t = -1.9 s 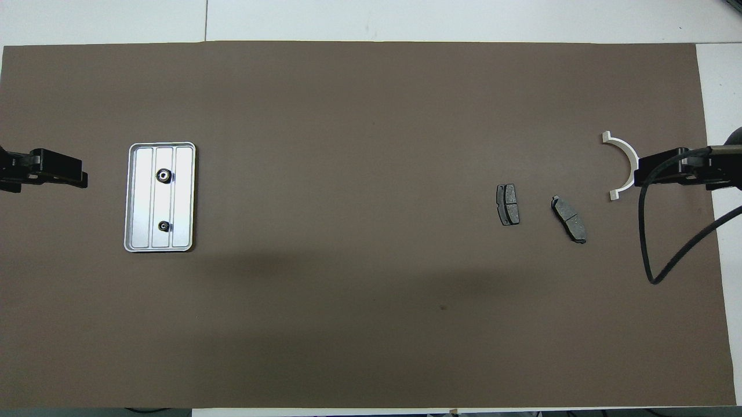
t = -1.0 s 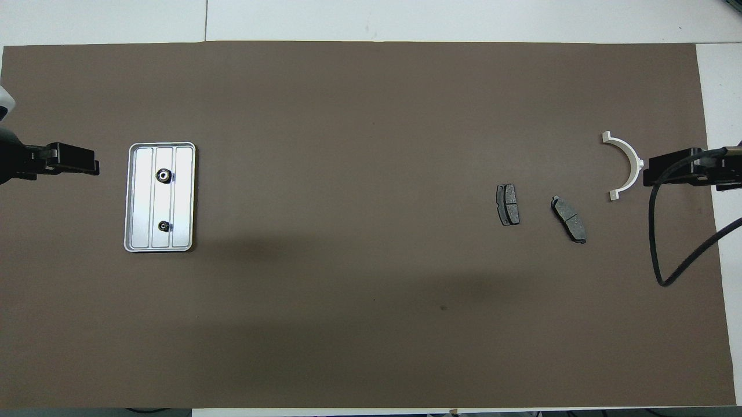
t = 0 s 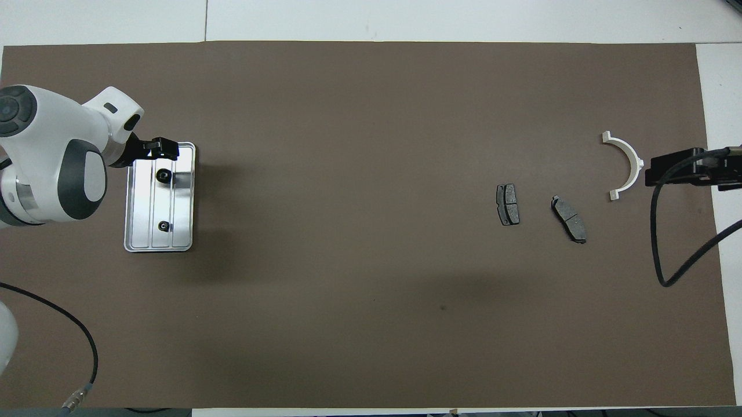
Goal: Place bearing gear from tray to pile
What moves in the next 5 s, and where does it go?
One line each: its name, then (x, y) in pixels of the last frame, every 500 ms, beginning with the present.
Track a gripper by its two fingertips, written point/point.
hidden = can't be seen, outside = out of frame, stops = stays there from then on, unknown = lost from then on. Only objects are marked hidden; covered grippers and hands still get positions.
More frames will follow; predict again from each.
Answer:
larger black bearing gear: (163, 176) (163, 176) (163, 176) (163, 176) (163, 176) (163, 176) (211, 173) (274, 170) hidden hidden hidden
robot's left gripper: (171, 154)/(130, 160) (173, 166)/(139, 171) (175, 173)/(146, 178) (174, 172)/(148, 176) (174, 174)/(149, 178) (174, 171)/(150, 175) (172, 172)/(158, 175) (269, 157)/(255, 164) (333, 180)/(320, 188) (338, 194)/(326, 202) (341, 193)/(322, 205)
robot's right gripper: (720, 182)/(651, 178) (716, 186)/(647, 183) (712, 186)/(643, 189) (711, 188)/(643, 191) (711, 189)/(643, 192) (710, 189)/(642, 192) (701, 190)/(634, 194) (688, 195)/(623, 200) (673, 197)/(608, 203) (658, 201)/(591, 204) (649, 206)/(582, 206)

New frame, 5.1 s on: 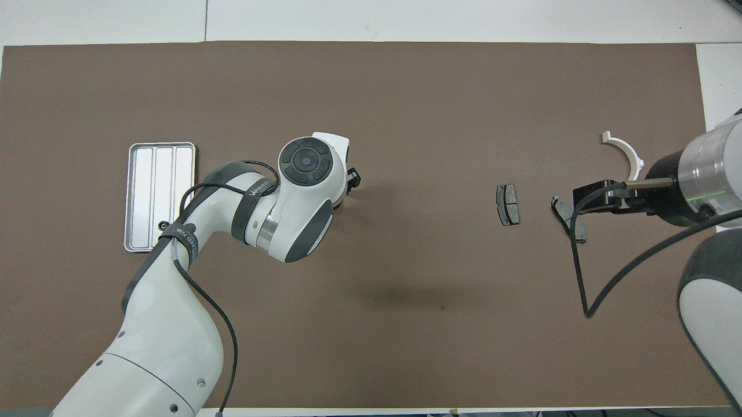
smaller black bearing gear: (163, 226) hidden (163, 226) (163, 226) (163, 226) (163, 226) (163, 226) (163, 226) (163, 226) (160, 219) (180, 201)
robot's left gripper: (342, 190)/(317, 205) (271, 173)/(231, 191) (197, 197)/(154, 202) (171, 204)/(131, 206) (174, 216)/(144, 219) (176, 220)/(146, 224) (175, 223)/(149, 227) (175, 223)/(150, 227) (172, 225)/(156, 227) (167, 220)/(156, 222) (178, 194)/(168, 197)
robot's right gripper: (646, 207)/(580, 206) (599, 215)/(536, 205) (473, 227)/(422, 206) (384, 240)/(342, 221) (359, 240)/(321, 225) (361, 227)/(324, 212) (355, 214)/(318, 199) (353, 212)/(318, 198) (342, 206)/(323, 198) (340, 203)/(326, 197) (372, 182)/(357, 177)

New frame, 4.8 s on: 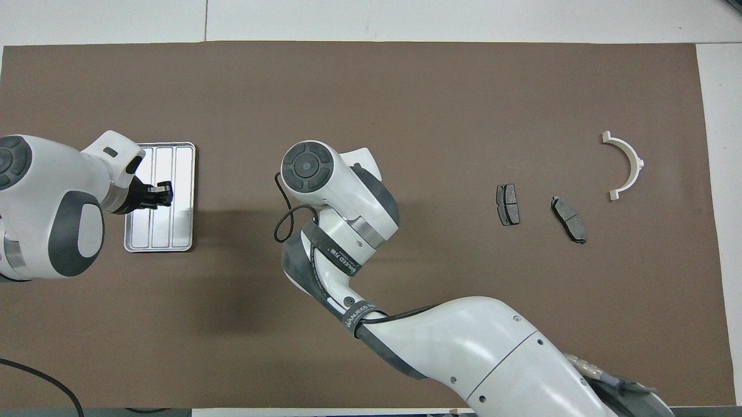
smaller black bearing gear: (154, 204) (229, 194) hidden hidden hidden hidden (332, 197) (332, 197) (332, 197) (332, 197) hidden
robot's left gripper: (165, 200)/(154, 203) (231, 188)/(220, 192) (325, 190)/(316, 195) (335, 191)/(326, 196) (335, 193)/(326, 197) (341, 189)/(321, 201) (266, 161)/(226, 184) (190, 170)/(142, 189) (106, 192)/(50, 208) (109, 195)/(53, 209) (110, 181)/(54, 195)
robot's right gripper: (350, 201)/(336, 195) (471, 131)/(451, 131) (555, 113)/(538, 117) (559, 124)/(544, 128) (552, 125)/(538, 128) (549, 125)/(534, 130) (560, 117)/(522, 128) (546, 123)/(503, 134) (471, 163)/(422, 162) (391, 210)/(343, 194) (345, 237)/(302, 220)

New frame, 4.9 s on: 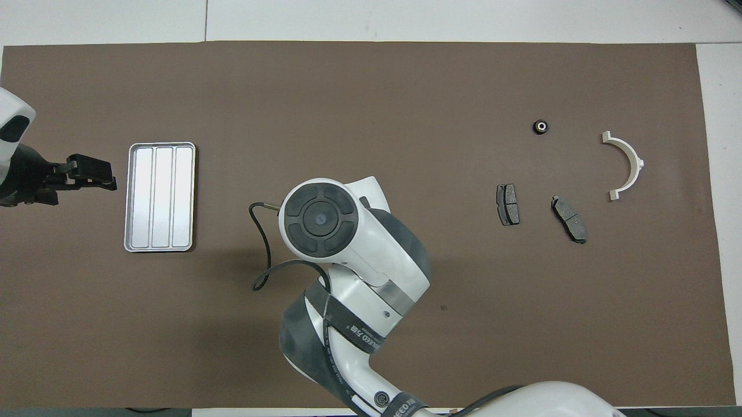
robot's left gripper: (109, 182)/(54, 196) (113, 183)/(57, 196) (115, 183)/(60, 197) (114, 183)/(59, 196) (114, 182)/(58, 196) (100, 176)/(42, 190) (90, 173)/(29, 188) stops
robot's right gripper: (349, 233)/(304, 216) (330, 236)/(291, 219) (361, 205)/(326, 182) (366, 202)/(334, 179) (351, 203)/(319, 181) (347, 207)/(315, 186) (338, 198)/(320, 186) (332, 192)/(324, 187) (384, 161)/(373, 158) (466, 122)/(454, 122) (494, 123)/(483, 124)

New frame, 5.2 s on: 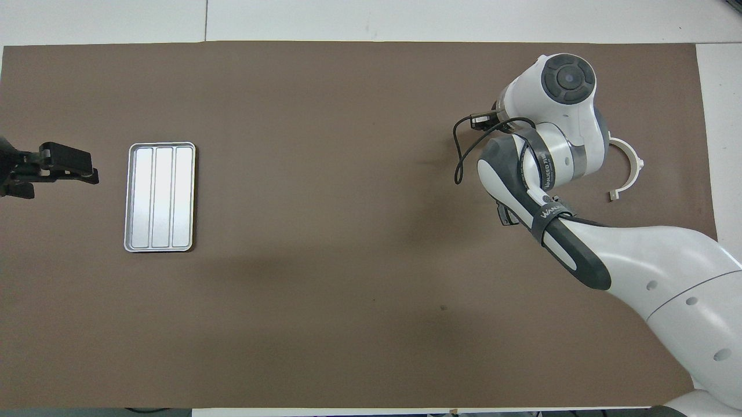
robot's right gripper: (496, 124)/(486, 126) (497, 128)/(487, 129) (508, 123)/(474, 127) (518, 114)/(477, 119) (533, 108)/(491, 113) (575, 115)/(527, 121) (690, 156)/(626, 164) (741, 195)/(670, 202) (729, 194)/(660, 193) (723, 194)/(654, 194) (722, 194)/(654, 194)

